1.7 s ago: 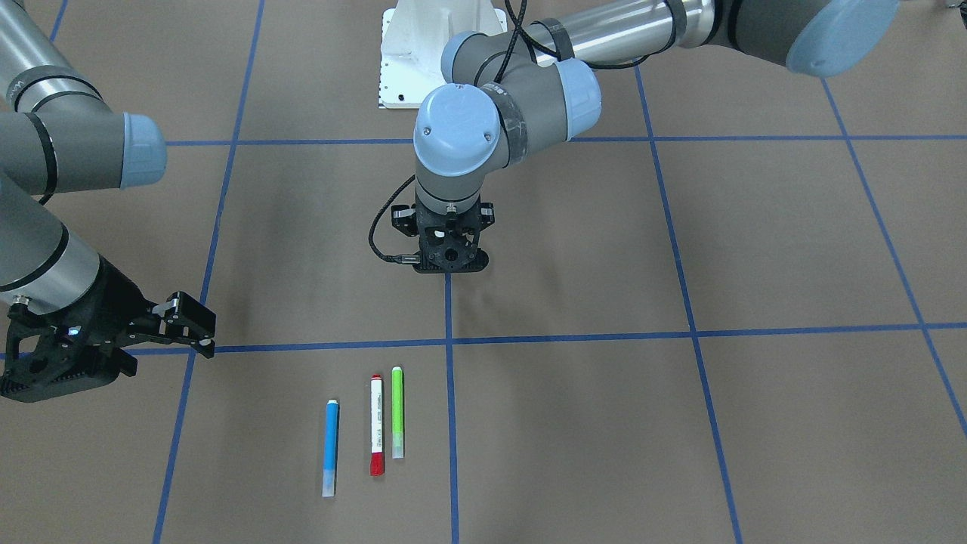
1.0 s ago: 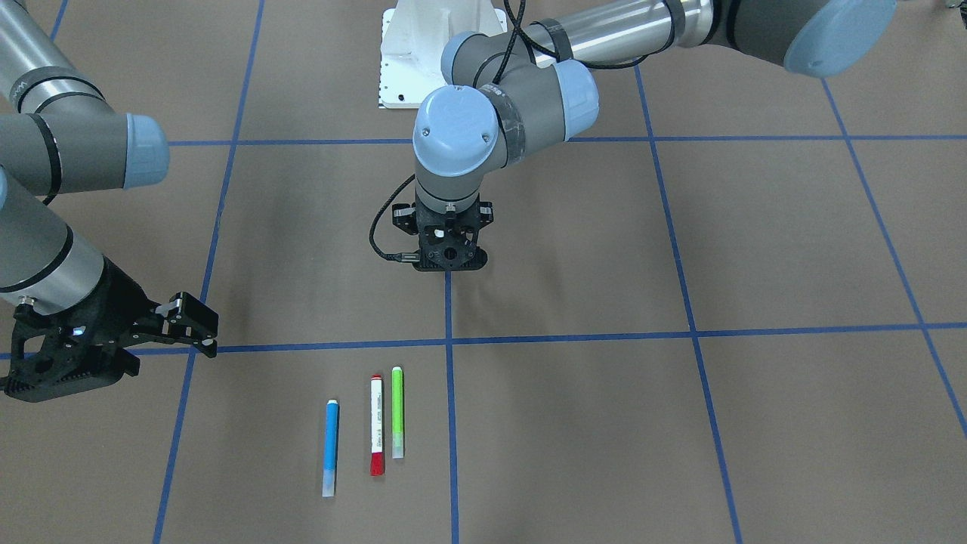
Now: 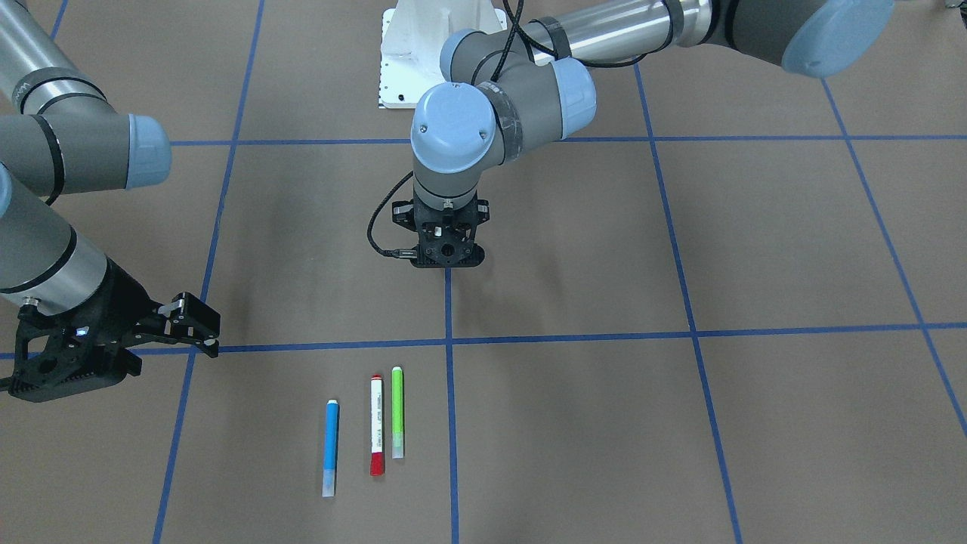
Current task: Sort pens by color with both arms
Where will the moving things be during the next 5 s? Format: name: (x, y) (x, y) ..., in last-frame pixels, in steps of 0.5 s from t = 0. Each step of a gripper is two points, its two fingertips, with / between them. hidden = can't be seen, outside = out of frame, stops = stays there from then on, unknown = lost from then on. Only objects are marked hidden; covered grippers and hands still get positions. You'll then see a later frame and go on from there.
yellow highlighter pen: hidden hidden hidden (443, 207) (446, 285) (449, 365) (452, 446) (451, 457) (447, 458) (434, 448) (420, 437)
robot's left gripper: (443, 232)/(432, 232) (440, 205)/(428, 205) (445, 178)/(432, 177) (457, 197)/(444, 194) (475, 272)/(461, 270) (480, 371)/(467, 369) (469, 425)/(456, 424) (476, 445)/(463, 445) (461, 432)/(448, 432) (452, 421)/(437, 420) (453, 419)/(434, 418)

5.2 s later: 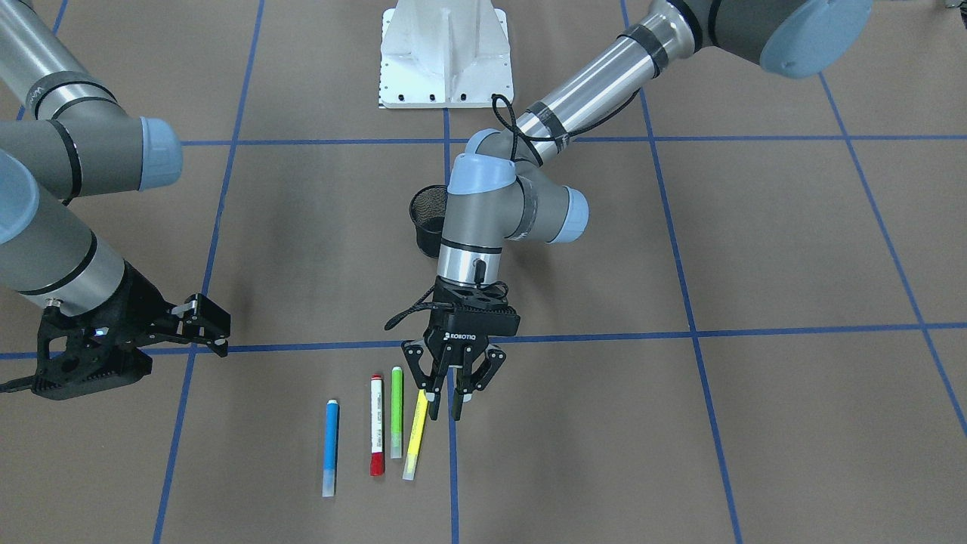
robot's left gripper: (452, 418)/(433, 418) (467, 401)/(414, 396) (498, 368)/(433, 360) (616, 327)/(547, 313) (827, 302)/(752, 282) outside/(949, 277) outside outside outside outside outside
robot's right gripper: (224, 352)/(154, 369) (225, 351)/(155, 369) (225, 350)/(155, 368) (200, 342)/(129, 361) (85, 331)/(8, 355) outside outside outside outside outside outside

